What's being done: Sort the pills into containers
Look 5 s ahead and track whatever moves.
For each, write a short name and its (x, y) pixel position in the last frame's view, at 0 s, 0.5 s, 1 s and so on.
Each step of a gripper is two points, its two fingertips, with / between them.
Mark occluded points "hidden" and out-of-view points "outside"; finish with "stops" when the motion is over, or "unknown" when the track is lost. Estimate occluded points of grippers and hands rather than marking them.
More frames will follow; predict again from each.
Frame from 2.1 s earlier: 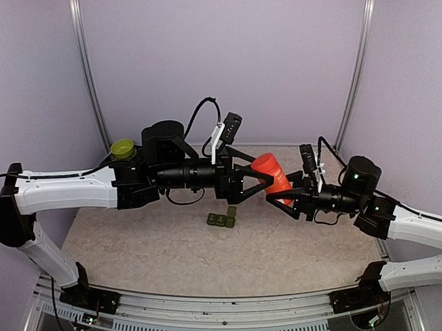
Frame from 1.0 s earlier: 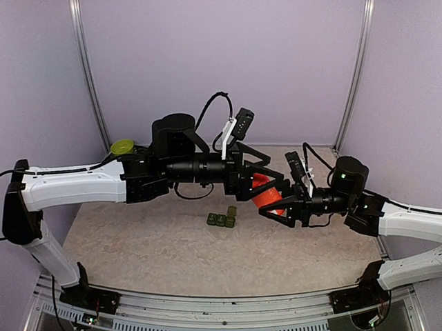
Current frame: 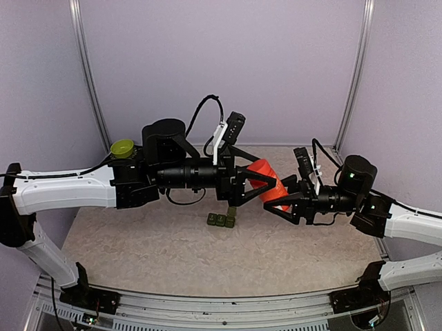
red pill bottle: (271, 188) (271, 189) (271, 190) (271, 190) (270, 190) (271, 191) (272, 194) (273, 196) (272, 203) (270, 209) (267, 214)
red bottle cap: (258, 169) (258, 171) (258, 172) (258, 172) (257, 172) (246, 172) (225, 171) (203, 171) hidden hidden hidden
robot's left gripper: (262, 163)/(275, 183) (255, 155)/(268, 174) (257, 160)/(268, 180) (258, 164)/(267, 180) (259, 166)/(264, 177) (254, 166)/(262, 172) (241, 159)/(253, 159) (204, 161)/(217, 159) (171, 188)/(185, 187) (168, 202)/(182, 202) (171, 210)/(185, 210)
robot's right gripper: (265, 203)/(264, 190) (266, 207)/(264, 193) (266, 207)/(264, 194) (266, 207)/(264, 193) (266, 208)/(264, 194) (265, 206)/(265, 192) (264, 203)/(268, 190) (266, 207)/(271, 194) (266, 217)/(271, 204) (263, 223)/(268, 209) (262, 226)/(267, 213)

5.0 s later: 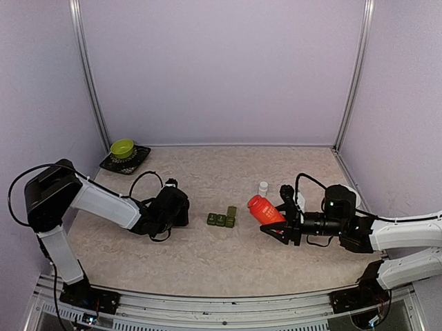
red pill bottle: (267, 214) (265, 215) (259, 216) (253, 217) (250, 218) (247, 219) (245, 219) stops
robot's left gripper: (171, 210)/(186, 210) (168, 211)/(194, 211) (170, 192)/(197, 189) (178, 197)/(205, 198) (182, 199)/(208, 200) stops
robot's right gripper: (262, 226)/(267, 213) (261, 229)/(266, 215) (256, 229)/(261, 216) (250, 230)/(255, 219) (249, 229)/(254, 218) (247, 231)/(254, 221) stops

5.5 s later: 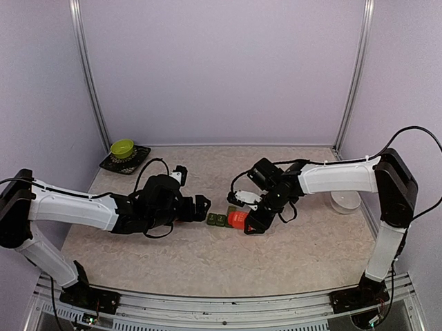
robot's left gripper: (183, 202)/(210, 203) (183, 203)/(209, 204) (183, 203)/(209, 204) (183, 203)/(209, 204) (183, 204)/(209, 205) (183, 204)/(209, 204) (183, 204)/(209, 205) (189, 211)/(210, 212) (209, 213)/(213, 213) (214, 216)/(215, 216) (215, 215)/(216, 215)

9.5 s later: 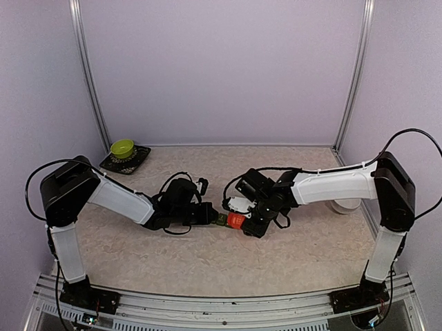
red pill bottle: (241, 222) (239, 221) (245, 216) (259, 210) (271, 201) (284, 200) (289, 198) (287, 201) (285, 203) stops
robot's left gripper: (216, 214)/(216, 214) (216, 214)/(216, 214) (215, 214)/(216, 214) (213, 213)/(218, 212) (200, 188)/(223, 186) (174, 203)/(199, 203) (166, 210)/(191, 209) (168, 213)/(189, 213) (173, 213)/(191, 214) stops
robot's right gripper: (247, 232)/(254, 219) (242, 232)/(249, 220) (246, 228)/(253, 216) (254, 222)/(262, 209) (264, 210)/(272, 197) (273, 213)/(281, 198) (278, 210)/(285, 193) (277, 213)/(284, 196) (275, 215)/(282, 198) stops

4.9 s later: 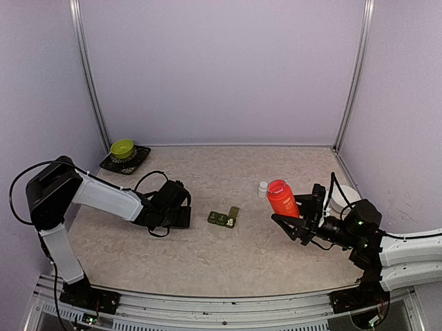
red pill bottle: (283, 201) (283, 202) (282, 202) (282, 202) (282, 204) (279, 209) (271, 206) (266, 204) stops
red bottle cap: hidden hidden hidden hidden hidden (200, 187) (219, 182) (235, 179) (245, 181) (250, 185) (251, 186)
robot's left gripper: (173, 215)/(189, 216) (173, 214)/(190, 216) (175, 213)/(190, 215) (174, 214)/(191, 216) (176, 213)/(190, 215) (187, 197)/(202, 198) (214, 181)/(227, 182) (231, 182)/(241, 185) (243, 181)/(252, 183) (247, 186)/(257, 189) (248, 185)/(259, 188)
robot's right gripper: (274, 214)/(281, 198) (273, 215)/(280, 199) (273, 215)/(280, 199) (273, 215)/(280, 199) (273, 215)/(280, 199) (270, 222)/(276, 205) (263, 222)/(267, 205) (257, 220)/(263, 203) (256, 220)/(262, 202) (258, 218)/(264, 201) (257, 215)/(264, 197)

